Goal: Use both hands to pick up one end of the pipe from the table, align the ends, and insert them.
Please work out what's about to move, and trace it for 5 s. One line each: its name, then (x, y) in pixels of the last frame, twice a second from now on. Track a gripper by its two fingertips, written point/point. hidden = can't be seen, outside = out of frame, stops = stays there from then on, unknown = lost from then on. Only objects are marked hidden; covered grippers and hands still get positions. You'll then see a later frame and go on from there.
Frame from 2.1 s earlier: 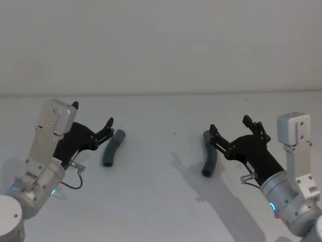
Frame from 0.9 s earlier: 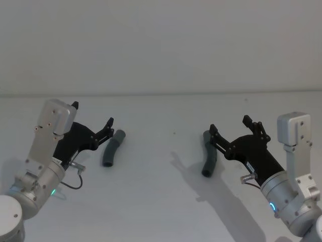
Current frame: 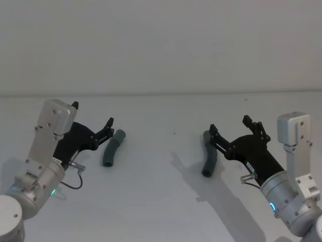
robot's left gripper: (78, 103)/(111, 120) (79, 99)/(112, 114) (82, 101)/(113, 114) (89, 112)/(117, 124) (94, 116)/(120, 130) (103, 120)/(127, 135) (101, 133)/(125, 147) (96, 135)/(121, 148) (94, 135)/(119, 147) (94, 136)/(117, 146) (95, 136)/(116, 145)

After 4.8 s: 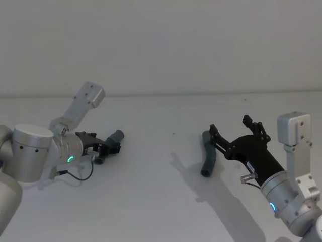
gray pipe with white connector: (110, 145) (109, 144) (108, 144) (107, 143) (106, 143) (105, 142) (105, 142) (105, 142) (106, 129) (111, 108) (121, 94)
robot's left gripper: (95, 136)/(117, 146) (96, 136)/(115, 145) (97, 137)/(114, 145) (98, 138)/(113, 144) (100, 138)/(111, 143) (101, 139)/(110, 143) (101, 139)/(110, 143) (101, 139)/(110, 143) (103, 128)/(112, 133) (109, 101)/(118, 106) (121, 86)/(129, 93)

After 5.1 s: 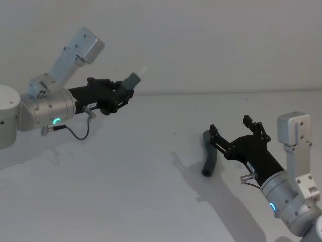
gray pipe with white connector: (123, 91) (132, 89) (125, 90) (126, 93) (133, 100) (136, 103) stops
robot's left gripper: (124, 84)/(131, 91) (133, 83)/(138, 92) (125, 83)/(130, 94) (128, 86)/(132, 98) (135, 94)/(138, 107) (138, 97)/(140, 110) stops
robot's right gripper: (212, 127)/(244, 117) (212, 127)/(244, 117) (212, 127)/(244, 117) (212, 127)/(244, 117) (213, 125)/(245, 116) (212, 129)/(243, 120) (210, 125)/(241, 117) (201, 118)/(229, 109) (197, 123)/(224, 113) (196, 132)/(222, 121) (197, 141)/(222, 130)

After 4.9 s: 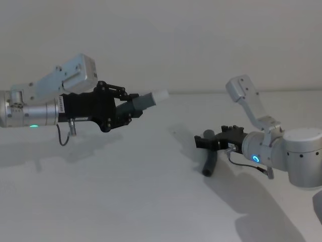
gray ribbed pipe: (210, 153) (210, 153) (212, 153) (211, 153) (211, 153) (211, 153) (209, 153) (211, 155) (212, 154) (212, 152) (218, 135)
robot's right gripper: (196, 139)/(222, 128) (199, 148)/(225, 138) (202, 151)/(227, 141) (198, 147)/(223, 135) (195, 148)/(219, 136) (194, 151)/(217, 138) (196, 149)/(213, 139) (201, 146)/(208, 142) (201, 146)/(208, 142) (202, 143)/(208, 140) (205, 128)/(211, 123)

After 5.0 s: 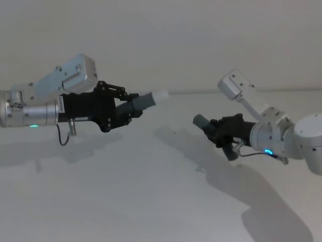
gray ribbed pipe: (218, 135) (219, 119) (222, 110) (222, 104) (219, 95) (215, 90) (211, 87) (208, 87) stops
robot's right gripper: (205, 128)/(211, 123) (205, 116)/(209, 108) (206, 108)/(208, 99) (205, 104)/(205, 94) (203, 99)/(202, 89) (198, 93)/(196, 84) (193, 90)/(192, 81) (192, 92)/(190, 82) (188, 94)/(186, 84) (187, 93)/(185, 84) (188, 91)/(186, 81)

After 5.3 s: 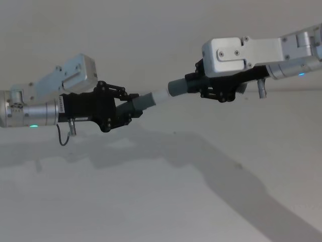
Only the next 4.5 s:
gray ribbed pipe: (207, 84) (206, 84) (206, 85) (205, 86) (204, 85) (202, 86) (200, 86) (198, 85) (197, 88) (198, 90)
robot's right gripper: (189, 89)/(187, 79) (188, 89)/(187, 80) (187, 91)/(185, 82) (185, 93)/(183, 84) (186, 90)/(184, 81) (183, 91)/(181, 82) (181, 92)/(180, 82) (178, 88)/(177, 79) (176, 90)/(175, 82) (177, 90)/(177, 89)

